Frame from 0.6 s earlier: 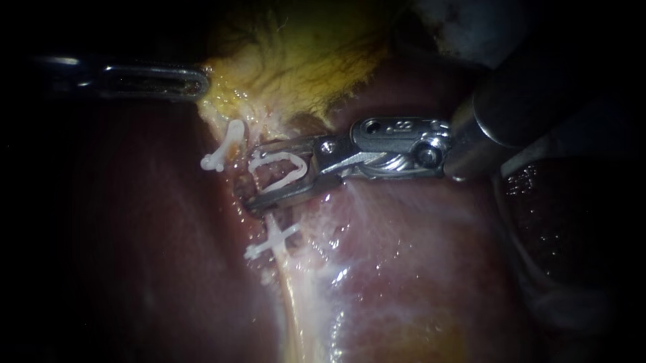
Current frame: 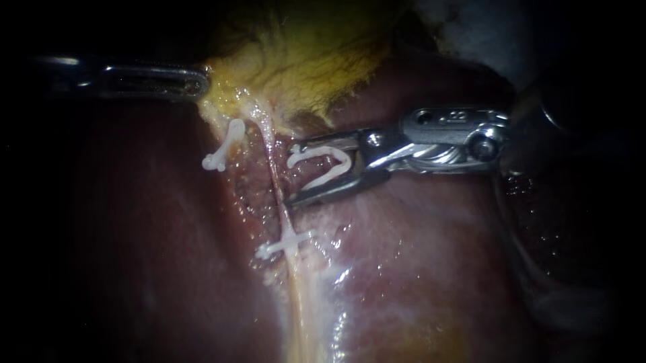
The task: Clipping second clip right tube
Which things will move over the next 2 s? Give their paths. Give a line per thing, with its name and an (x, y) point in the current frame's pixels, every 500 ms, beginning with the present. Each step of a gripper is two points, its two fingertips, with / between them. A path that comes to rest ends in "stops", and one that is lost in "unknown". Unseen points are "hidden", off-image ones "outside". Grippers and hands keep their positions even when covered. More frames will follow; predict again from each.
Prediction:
white surgical clip: (319, 168) (307, 188) (295, 208) (284, 228) (280, 239)
right gripper: (290, 144)/(286, 205) (277, 168)/(275, 224) (263, 193)/(265, 244) (250, 217)/(254, 263) (243, 233)/(257, 273)

